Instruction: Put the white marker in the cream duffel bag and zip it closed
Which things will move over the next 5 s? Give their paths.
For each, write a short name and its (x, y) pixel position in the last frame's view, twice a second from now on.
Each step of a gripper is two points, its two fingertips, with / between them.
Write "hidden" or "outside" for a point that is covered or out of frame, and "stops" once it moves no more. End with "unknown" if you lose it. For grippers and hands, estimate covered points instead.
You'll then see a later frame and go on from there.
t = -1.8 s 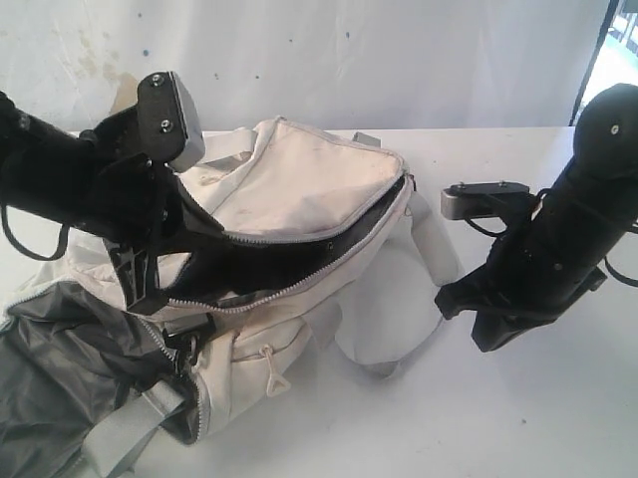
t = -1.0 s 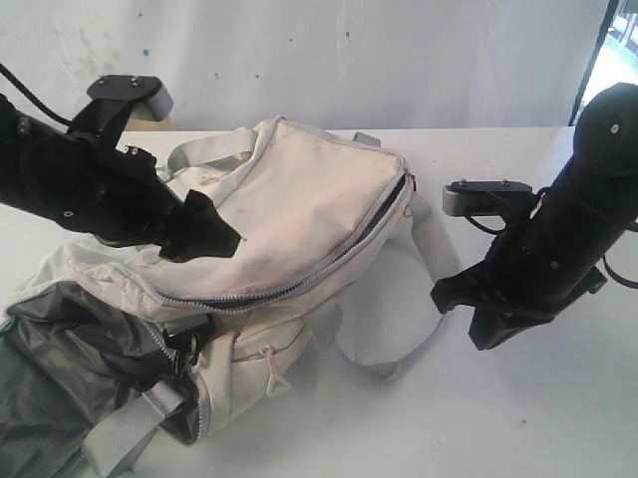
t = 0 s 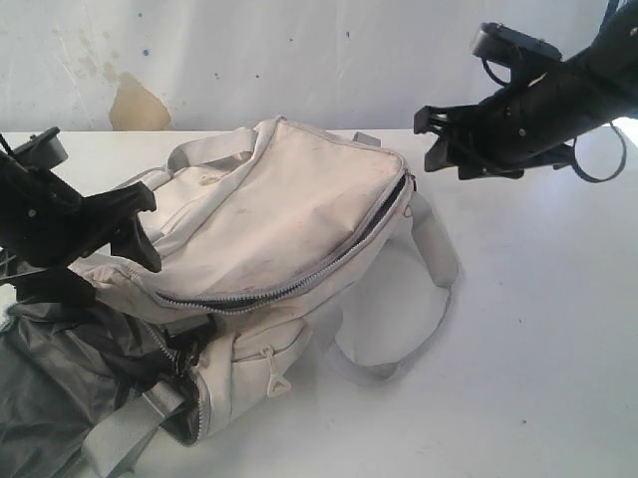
cream duffel bag: (225, 287) (225, 288) (227, 288) (237, 277) (245, 270) (251, 275) stops
robot's left gripper: (97, 301)/(168, 264) (126, 315)/(183, 276) (157, 302)/(161, 299) (128, 224)/(132, 221) (138, 184)/(142, 182) (92, 181)/(144, 169) (128, 118)/(157, 102) (293, 139)/(340, 122) (383, 196)/(440, 190) (455, 224)/(501, 221) (464, 289)/(520, 280)
robot's right gripper: (424, 166)/(457, 174) (396, 141)/(435, 144) (378, 163)/(409, 162) (415, 193)/(420, 193) (448, 216)/(453, 217) (460, 219)/(465, 220) (436, 214)/(442, 216) (438, 209)/(443, 211) (449, 216)/(455, 218) (442, 213)/(448, 215) (442, 217)/(448, 219)

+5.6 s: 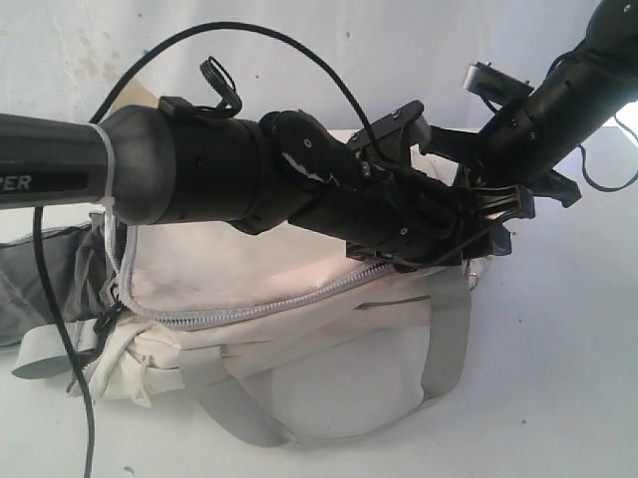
cream duffel bag: (249, 279) (248, 279) (247, 279) (248, 281) (249, 283) (251, 285) (256, 284) (261, 284) (266, 278) (278, 272) (281, 269)
robot's left gripper: (464, 257)/(516, 244) (458, 264)/(508, 252) (445, 259)/(492, 251) (466, 258)/(468, 258) (485, 282)/(486, 282) (473, 277)/(474, 278) (453, 300)/(453, 300) (407, 311)/(407, 311) (350, 287)/(350, 287) (257, 314)/(257, 314) (178, 293)/(178, 293)
robot's right gripper: (441, 222)/(446, 224) (440, 220)/(446, 221) (441, 220)/(446, 222) (443, 222)/(448, 223) (450, 232)/(456, 233) (449, 236)/(454, 237) (466, 230)/(472, 231) (471, 222)/(477, 223) (484, 210)/(489, 211) (509, 192)/(515, 193) (510, 192)/(516, 193)

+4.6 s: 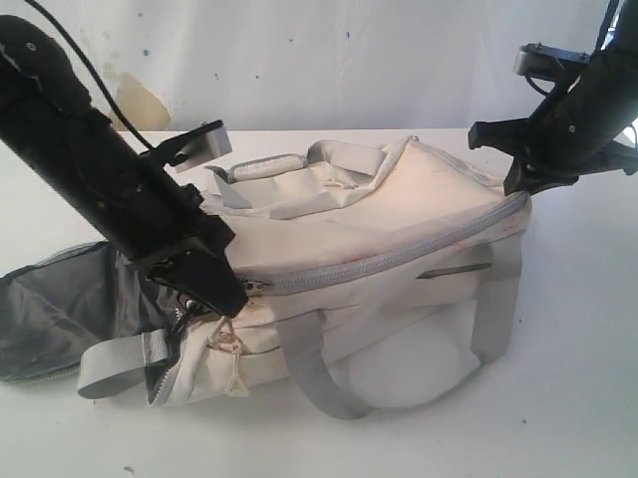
robot's left gripper: (242, 314)/(242, 314) (172, 281)/(173, 281) (171, 267)/(171, 267) (172, 259)/(172, 259) (180, 258)/(181, 258) (189, 254)/(190, 254) (203, 232)/(203, 232) (206, 227)/(207, 227) (173, 208)/(174, 207) (142, 216)/(143, 216) (173, 255)/(193, 268)
robot's right gripper: (511, 192)/(516, 193) (509, 192)/(515, 193) (491, 196)/(539, 190) (405, 181)/(439, 167) (298, 230)/(319, 190) (224, 281)/(234, 246) (228, 278)/(242, 238) (235, 266)/(248, 230) (250, 256)/(252, 251) (263, 270)/(264, 265) (259, 265)/(261, 260)

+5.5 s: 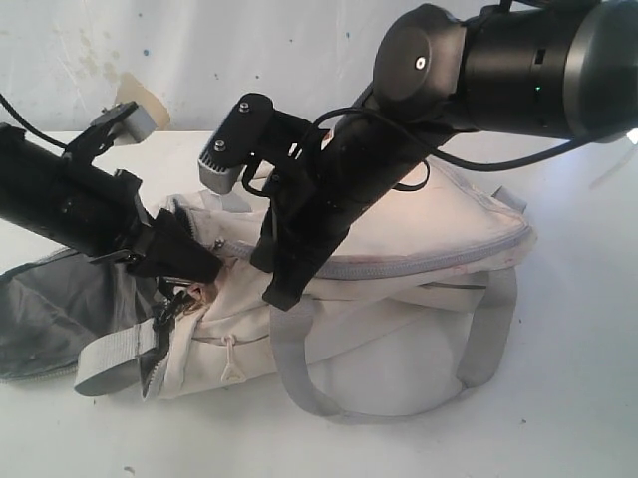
robot's left gripper: (194, 262)/(223, 276) (210, 289)/(233, 299) (216, 256)/(239, 273) (230, 275)/(243, 285) (233, 286)/(233, 287) (225, 278)/(233, 289) (226, 281)/(227, 282) (215, 289)/(220, 298) (214, 292)/(215, 292) (168, 241)/(170, 240) (157, 233)/(158, 232)

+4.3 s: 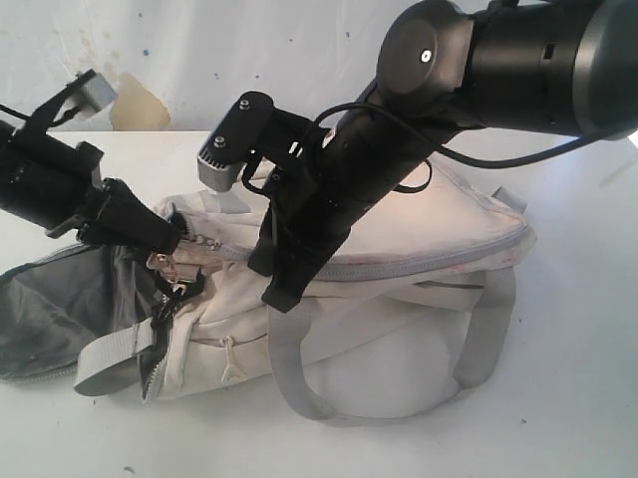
cream duffel bag: (279, 273) (276, 274) (268, 272) (258, 268) (250, 266) (254, 269) stops
robot's left gripper: (178, 248)/(179, 248) (162, 237)/(163, 236) (146, 192)/(147, 192) (95, 115)/(97, 114) (64, 109)/(106, 107) (62, 105)/(109, 96) (5, 192)/(38, 190) (8, 203)/(9, 203) outside outside outside
robot's right gripper: (256, 270)/(258, 265) (255, 275)/(257, 271) (265, 277)/(267, 272) (273, 227)/(277, 223) (268, 242)/(295, 221) (288, 257)/(354, 241) (389, 263)/(396, 262) (527, 281)/(527, 281) (611, 289)/(611, 289) (623, 276)/(623, 276) outside

